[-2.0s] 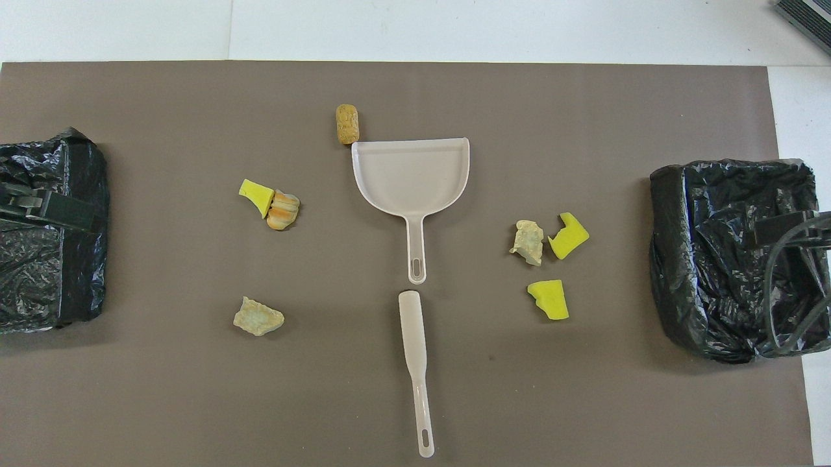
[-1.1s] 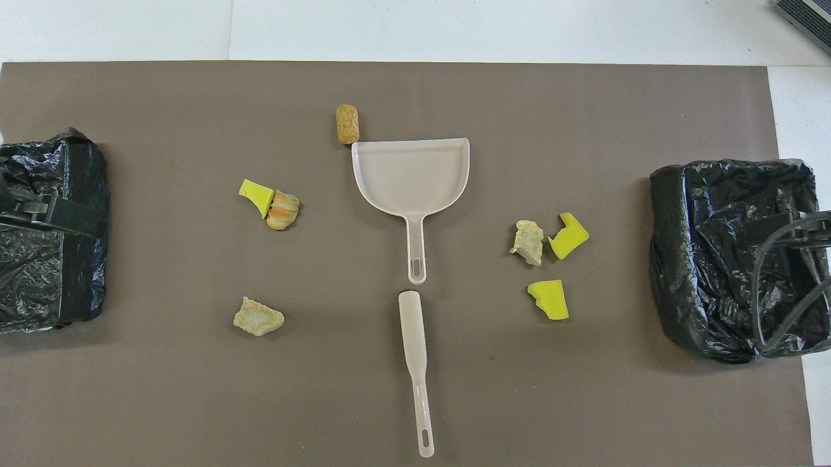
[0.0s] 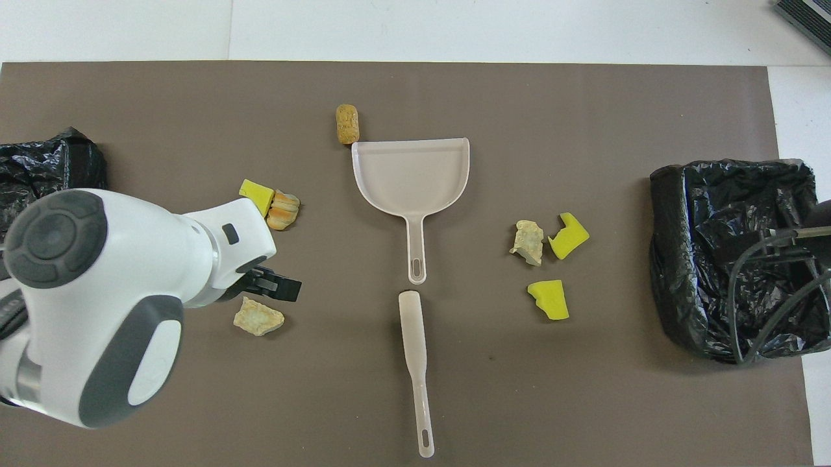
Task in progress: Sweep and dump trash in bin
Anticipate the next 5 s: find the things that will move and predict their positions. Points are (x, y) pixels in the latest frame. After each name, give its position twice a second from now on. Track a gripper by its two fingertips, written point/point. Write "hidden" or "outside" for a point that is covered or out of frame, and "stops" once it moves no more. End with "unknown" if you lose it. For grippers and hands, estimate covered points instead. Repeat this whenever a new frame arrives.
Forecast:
robot's left gripper: (290, 286)/(235, 268) (374, 327)/(322, 315) (429, 386)/(380, 377) (444, 402)/(394, 395) (431, 402)/(411, 399) (427, 402)/(413, 400) (426, 400)/(410, 399) (429, 401)/(406, 399) (428, 401)/(405, 399) (426, 401)/(403, 399) (423, 396)/(410, 395)
robot's right gripper: (787, 253)/(720, 256) (780, 257)/(715, 263) (778, 264)/(715, 272) (752, 256)/(690, 266) (695, 231)/(638, 243) (662, 220)/(607, 233) (628, 202)/(571, 206) (590, 200)/(533, 202) stops

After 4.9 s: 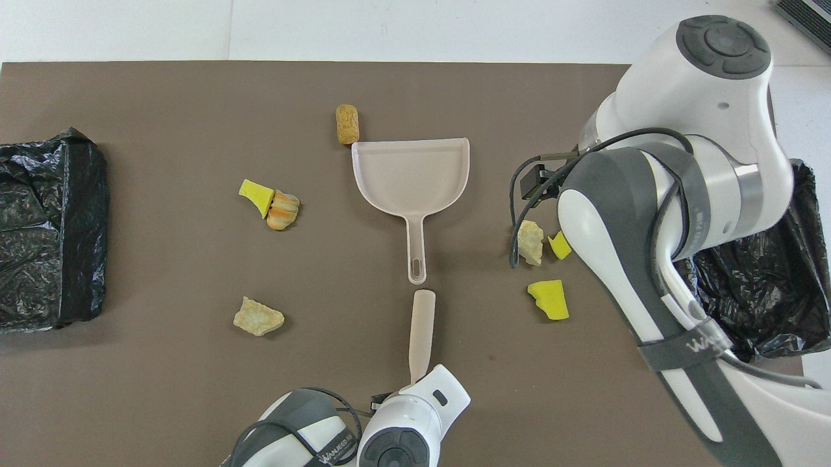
beige dustpan: (412, 185) (412, 185) (412, 185) (412, 185) (412, 185) (413, 185) (400, 175) (430, 196) (448, 228) (438, 241) (440, 250)
beige hand brush: (418, 368) (394, 351) (331, 297) (263, 217) (276, 157) (285, 141) (300, 140) (311, 151) (306, 163) (260, 190) (244, 176)
golden brown nugget: (347, 123) (347, 123) (347, 123) (347, 123) (347, 123) (347, 122) (344, 122) (345, 123) (336, 123) (313, 134) (305, 139)
robot's left gripper: (424, 398)/(411, 397) (404, 380)/(390, 381) (339, 326)/(324, 327) (266, 246)/(251, 246) (281, 186)/(267, 185) (290, 170)/(277, 170) (303, 171)/(290, 169) (311, 181)/(298, 176) (295, 197)/(284, 190) (238, 230)/(227, 222) (231, 200)/(219, 192)
robot's right gripper: (591, 198)/(534, 200) (591, 198)/(534, 200) (550, 207)/(495, 210) (474, 225)/(422, 225) (437, 240)/(389, 239) (425, 254)/(405, 254) (430, 243)/(415, 247) (507, 240)/(497, 252) (538, 225)/(537, 241) (528, 225)/(528, 242) (529, 234)/(530, 251)

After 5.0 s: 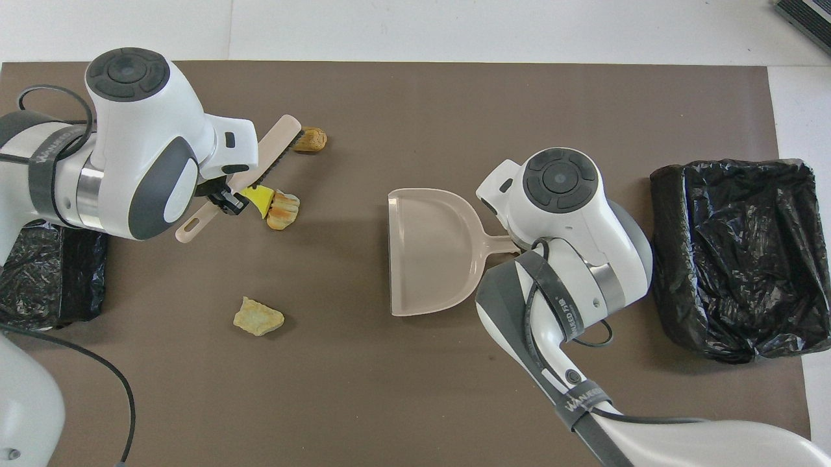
beige hand brush: (241, 178) (278, 149) (249, 182) (208, 214) (190, 184) (243, 199) (297, 225) (354, 269) (337, 274) (274, 298) (245, 330)
golden brown nugget: (305, 139) (305, 139) (302, 146) (308, 166) (303, 170) (321, 178) (358, 199) (434, 244) (454, 256) stops
yellow sponge scrap: (257, 198) (257, 198) (258, 201) (249, 214) (245, 211) (268, 219) (303, 239) hidden (352, 282) stops
orange striped bread piece: (283, 210) (283, 210) (283, 210) (283, 210) (283, 210) (293, 217) (320, 238) (374, 279) (386, 288) (388, 293) (390, 296)
robot's left gripper: (228, 205)/(216, 196) (271, 178)/(260, 171) (238, 215)/(226, 208) (192, 243)/(181, 234) (175, 213)/(164, 205) (229, 220)/(219, 212) (285, 247)/(275, 239) (346, 302)/(336, 294) (343, 300)/(331, 295) (263, 326)/(248, 324) (242, 376)/(227, 382)

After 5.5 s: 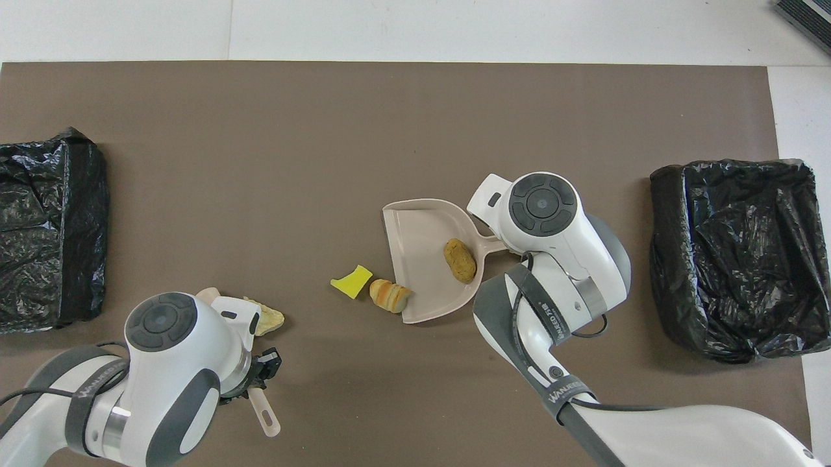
beige dustpan: (438, 256) (438, 256) (438, 256) (438, 256) (438, 256) (439, 256) (439, 256) (439, 256) (439, 256) (440, 249) (474, 208)
beige hand brush: (239, 358) (313, 342) (381, 325) (422, 309) (432, 282) (376, 282) (387, 308) (413, 342) (401, 337) (362, 329) (373, 373)
golden brown nugget: (460, 259) (460, 259) (460, 259) (460, 253) (457, 236) (458, 237) (455, 233) (450, 227) (448, 223) (449, 217) (489, 178)
yellow sponge scrap: (352, 282) (352, 282) (411, 272) (434, 262) (436, 248) (431, 252) (430, 253) (430, 253) (430, 252) (430, 244) (465, 205)
orange striped bread piece: (390, 296) (390, 296) (425, 292) (445, 285) (450, 277) (449, 277) (452, 273) (455, 268) (457, 263) (455, 258) (488, 224)
pale pastry chunk: (257, 317) (331, 302) (390, 296) (422, 288) hidden (400, 304) (416, 299) (435, 293) (441, 291) (438, 284) (465, 247)
robot's left gripper: (261, 383)/(248, 390) (333, 366)/(321, 371) (403, 351)/(391, 356) (447, 339)/(434, 343) (459, 304)/(447, 309) (396, 301)/(383, 306) (373, 360)/(360, 364) (422, 380)/(409, 382) (415, 365)/(402, 368) (374, 357)/(360, 360) (382, 406)/(368, 407)
robot's right gripper: (518, 229)/(522, 244) (518, 229)/(522, 244) (518, 229)/(522, 244) (518, 229)/(522, 244) (518, 229)/(522, 244) (520, 230)/(522, 246) (520, 231)/(523, 246) (520, 231)/(523, 246) (520, 231)/(523, 246) (521, 231)/(522, 247) (561, 208)/(560, 224)

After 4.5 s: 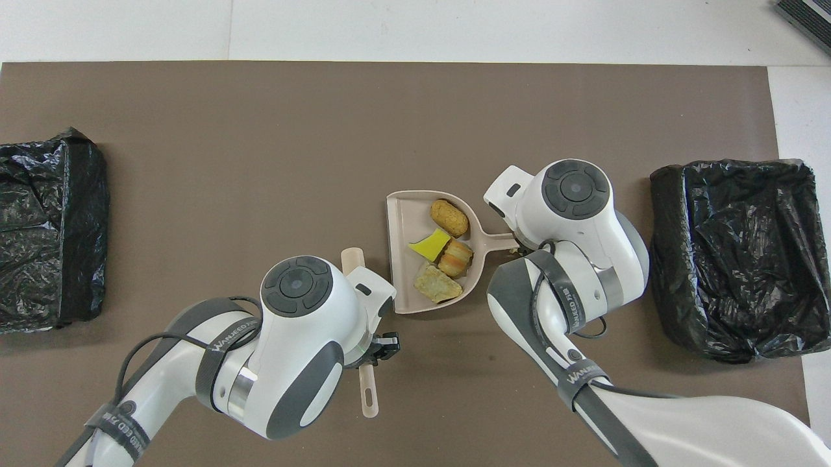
beige dustpan: (440, 249) (475, 206) (612, 197) (742, 200) (811, 245) (805, 253) (804, 253) (810, 251) (763, 231) (630, 195) (497, 170)
beige hand brush: (361, 328) (374, 375) (383, 386) (391, 394) stops
golden brown nugget: (449, 217) (491, 177) (631, 171) (763, 175) (825, 211) (778, 216) (705, 235) (704, 237) hidden hidden (704, 237)
yellow sponge scrap: (430, 244) (466, 204) (603, 195) (733, 199) (806, 243) (771, 247) (727, 249) (726, 241) hidden hidden (726, 241)
orange striped bread piece: (454, 258) (490, 223) (623, 217) (752, 222) (828, 263) (797, 265) (715, 293) (715, 293) (715, 293) hidden (715, 293)
pale pastry chunk: (438, 284) (466, 245) (597, 237) (723, 239) (799, 281) (780, 288) (749, 273) (749, 289) (745, 296) hidden (745, 296)
robot's left gripper: (374, 358)/(360, 360) (383, 408)/(369, 410) (406, 429)/(392, 431) (401, 427)/(388, 429) (408, 405)/(366, 415) (370, 326)/(321, 347) (290, 271)/(236, 277) (199, 241)/(142, 239) (144, 232)/(78, 228) (125, 225)/(54, 220) (109, 220)/(37, 217)
robot's right gripper: (521, 231)/(523, 247) (564, 207)/(562, 224) (695, 201)/(690, 218) outside outside outside outside outside outside (722, 251)/(703, 266) (524, 249)/(504, 252)

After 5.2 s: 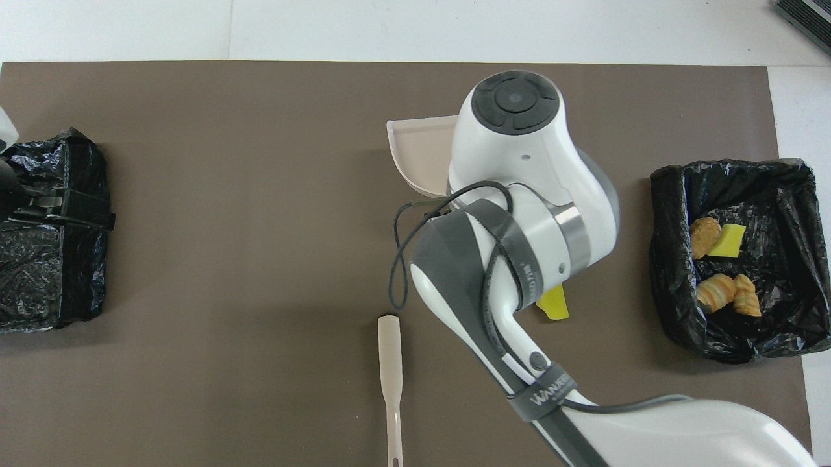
beige dustpan: (448, 162) (380, 175) (371, 187) stops
beige hand brush: (392, 390) (392, 390) (392, 390) (392, 390) (392, 390) (392, 390) (392, 390) (393, 390) (401, 389) (439, 365) (514, 318)
robot's left gripper: (106, 220)/(33, 217) (110, 208)/(37, 205) (110, 208)/(38, 205) (108, 209)/(36, 206) (108, 209)/(36, 206) (107, 209)/(34, 206) (107, 214)/(34, 211) (84, 219)/(11, 214) (86, 219)/(14, 214) (89, 219)/(16, 214) (204, 221)/(142, 211)
robot's right gripper: (477, 240)/(458, 241) (385, 249)/(368, 249) (377, 261)/(361, 261) (385, 260)/(359, 260) (420, 267)/(365, 266) (436, 365)/(378, 366) (425, 420)/(374, 420) (420, 433)/(374, 432) (405, 427)/(391, 426) (433, 410)/(418, 408) (542, 344)/(526, 342)

